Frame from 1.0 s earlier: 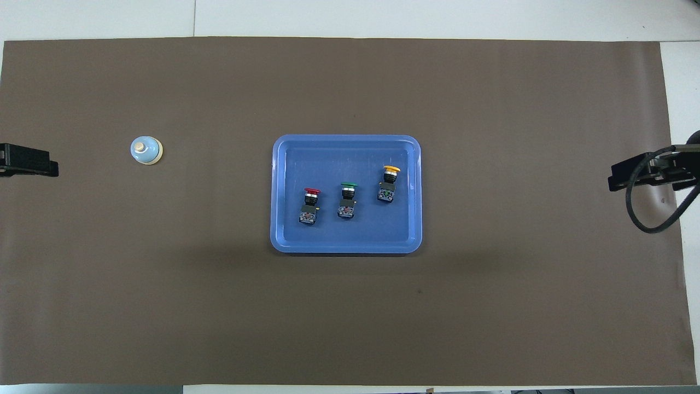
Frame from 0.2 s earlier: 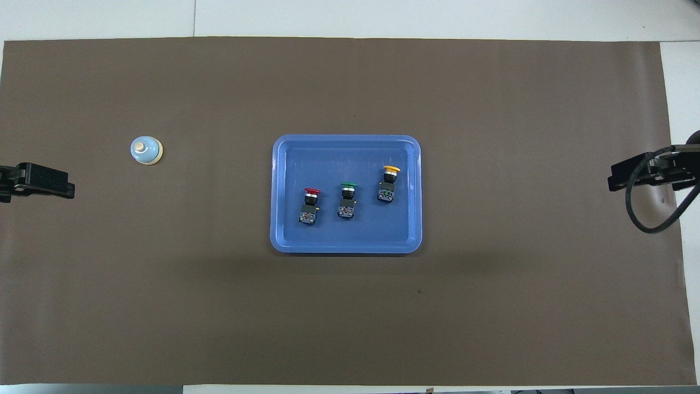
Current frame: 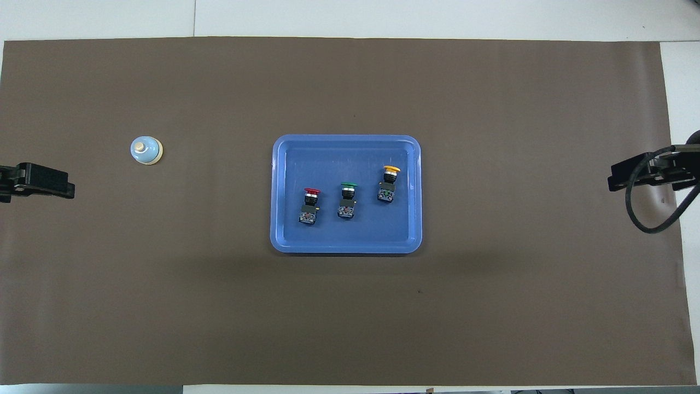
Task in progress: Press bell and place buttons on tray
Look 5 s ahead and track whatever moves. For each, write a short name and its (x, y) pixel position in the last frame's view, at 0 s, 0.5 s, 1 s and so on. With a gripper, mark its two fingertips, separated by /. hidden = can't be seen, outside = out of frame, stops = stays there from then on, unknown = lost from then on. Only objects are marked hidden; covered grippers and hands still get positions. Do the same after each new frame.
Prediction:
robot's right gripper: (672, 183)/(612, 184) (671, 183)/(611, 184) (670, 183)/(611, 184) (629, 175)/(572, 175) (509, 178)/(460, 171) (447, 178)/(405, 170) (415, 182)/(378, 173) (415, 178)/(377, 168) (450, 158)/(408, 145) (548, 145)/(498, 134) (580, 150)/(527, 140)

